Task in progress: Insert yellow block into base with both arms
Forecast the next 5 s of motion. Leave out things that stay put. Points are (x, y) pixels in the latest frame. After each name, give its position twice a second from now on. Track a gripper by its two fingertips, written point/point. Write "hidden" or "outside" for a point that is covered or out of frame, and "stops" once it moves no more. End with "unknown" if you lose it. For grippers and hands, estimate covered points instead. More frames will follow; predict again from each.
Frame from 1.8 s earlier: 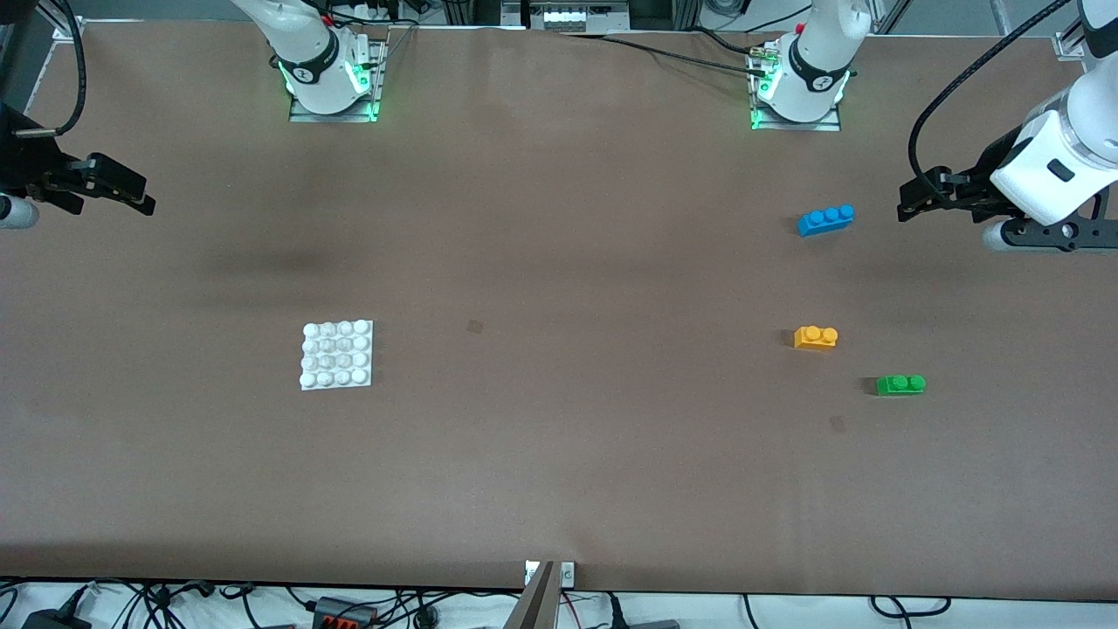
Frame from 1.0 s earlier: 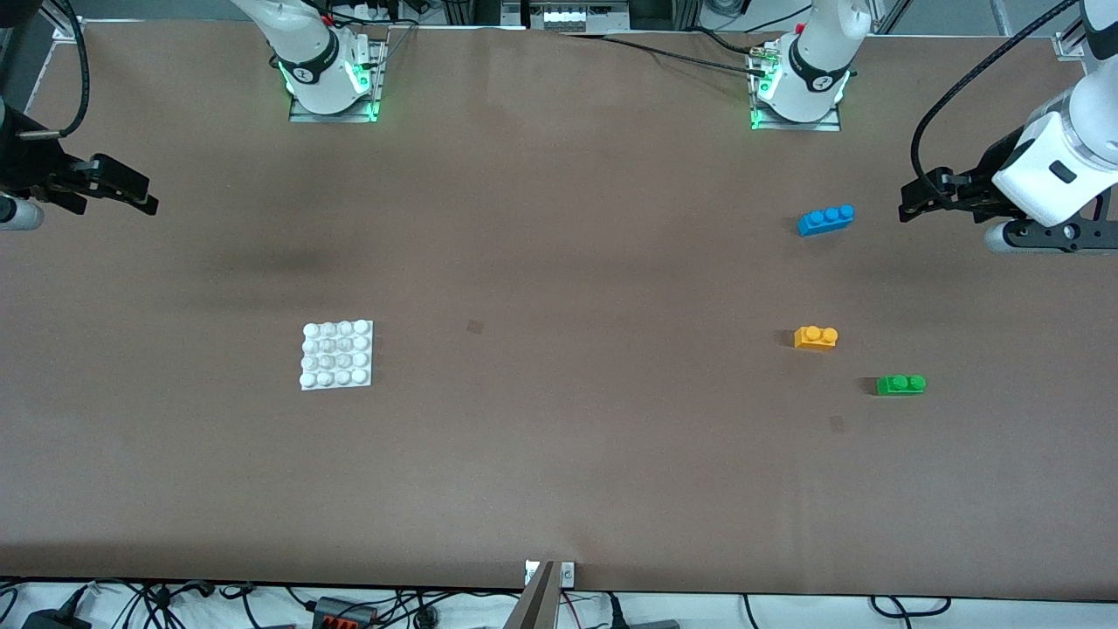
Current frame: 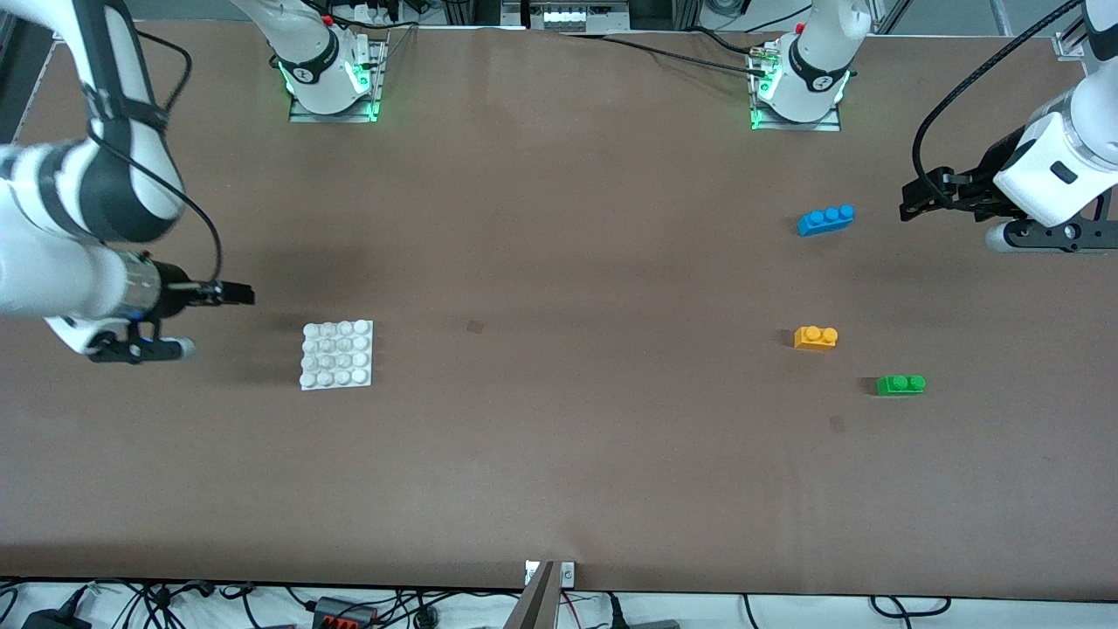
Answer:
white studded base plate: (337, 355) (337, 355) (337, 355) (338, 355) (339, 356) (340, 356) (342, 356) (346, 356) (363, 353) (447, 342) (536, 334)
robot's right gripper: (197, 300)/(250, 299) (276, 345)/(322, 344) (295, 348)/(339, 348) (301, 355)/(345, 353) (304, 361)/(349, 355) (307, 363)/(345, 358) (309, 364)/(343, 359) (310, 365)/(340, 359) (328, 363)/(358, 357) (413, 348)/(444, 345) (504, 336)/(534, 337)

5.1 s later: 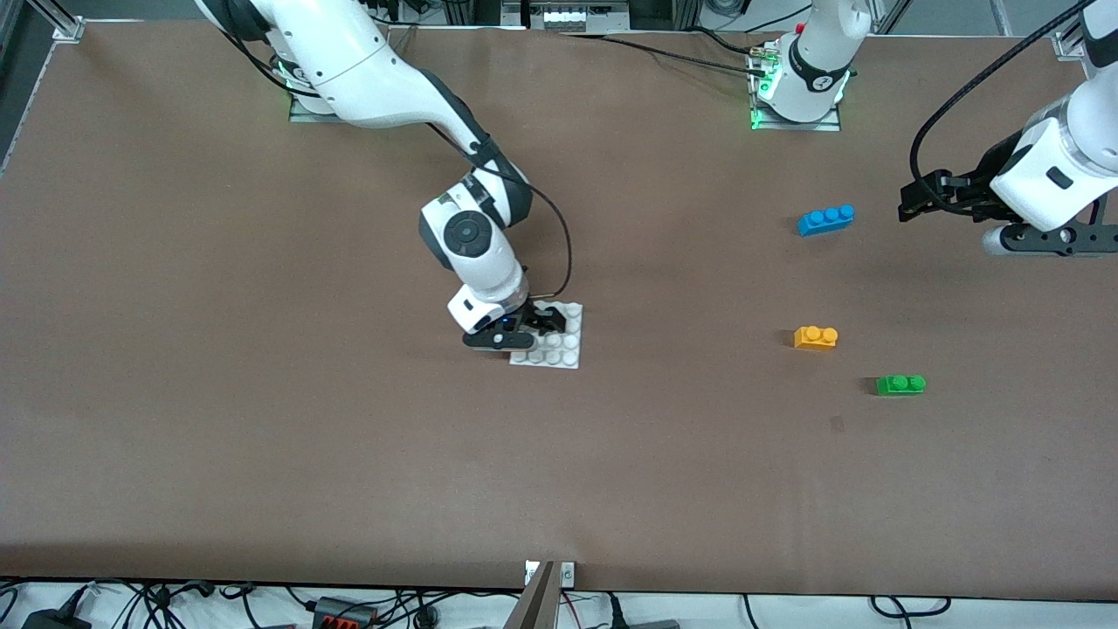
white studded base plate: (545, 334) (585, 323) (597, 323) stops
robot's left gripper: (902, 215)/(969, 216) (880, 255)/(942, 255) (810, 296)/(864, 299) (799, 311)/(848, 321) (803, 327)/(849, 336) (800, 327)/(844, 336) (798, 328)/(843, 337) (796, 330)/(841, 339) (795, 332)/(838, 341) stops
robot's right gripper: (511, 336)/(541, 336) (555, 324)/(585, 324) (552, 327)/(595, 327) (499, 331)/(548, 334) (355, 335)/(409, 334) (192, 284)/(252, 274) (126, 240)/(193, 229) (114, 235)/(180, 228) (43, 195)/(112, 195) (55, 200)/(122, 199) (53, 201)/(121, 200)

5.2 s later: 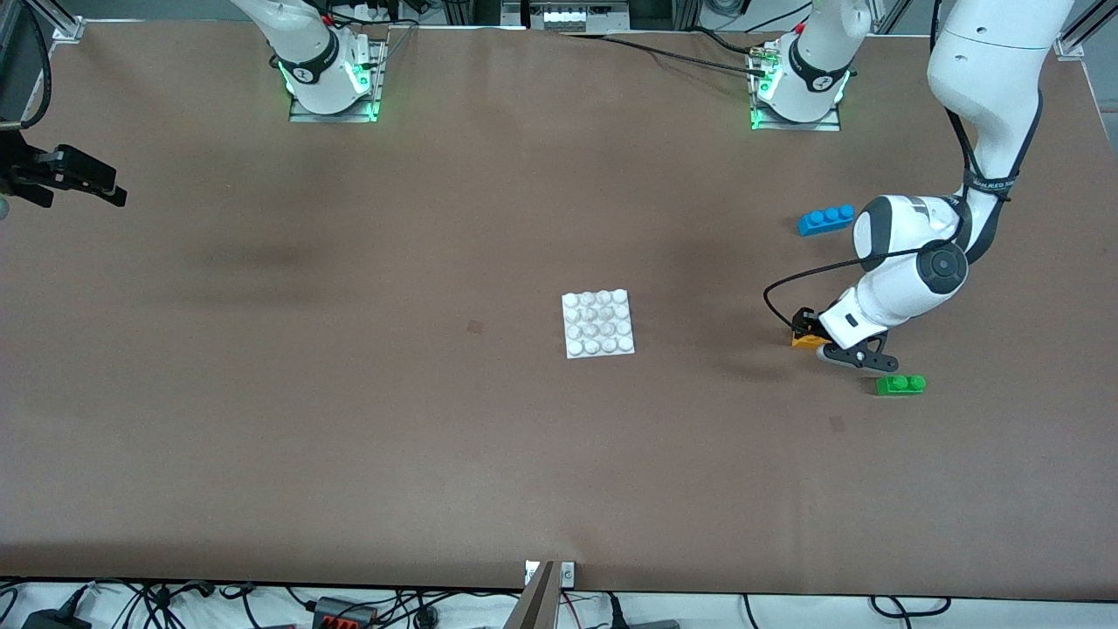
yellow block: (812, 337) (804, 335) (733, 315) hidden hidden hidden hidden hidden hidden hidden hidden
robot's left gripper: (797, 335)/(829, 342) (792, 330)/(824, 337) (724, 311)/(758, 312) (643, 298)/(678, 295) (595, 301)/(628, 299) (586, 309)/(619, 307) stops

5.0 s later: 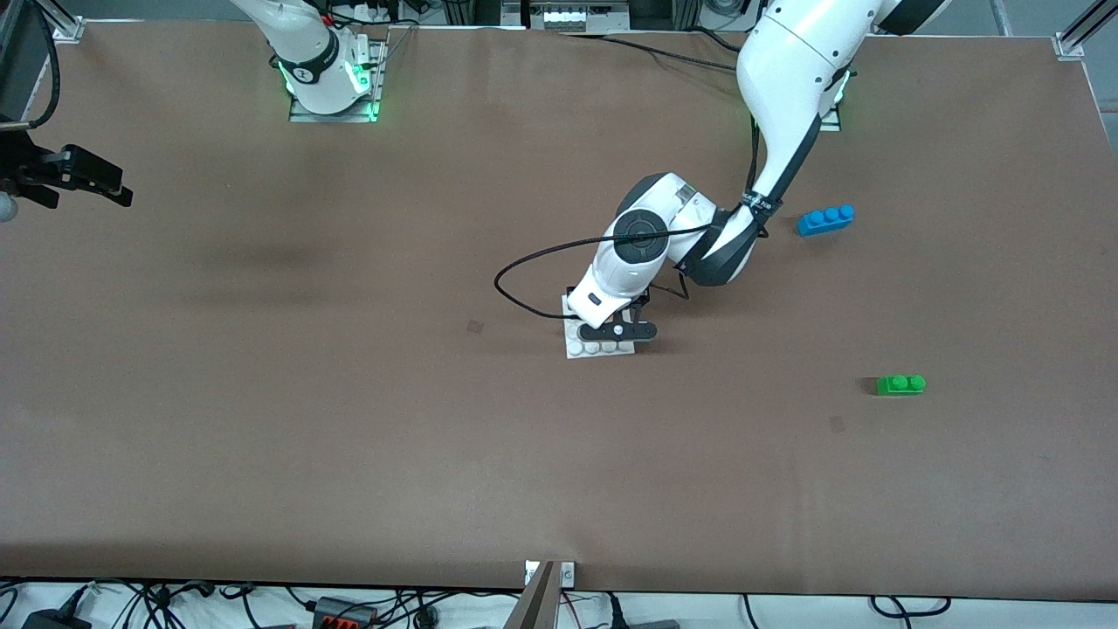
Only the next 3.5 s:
robot's left gripper: (583, 309)/(615, 308) (581, 310)/(614, 310) (582, 311)/(615, 310) (581, 310)/(620, 309) (587, 317)/(634, 315) (621, 318)/(670, 317) (698, 318)/(752, 320) (806, 297)/(867, 296)

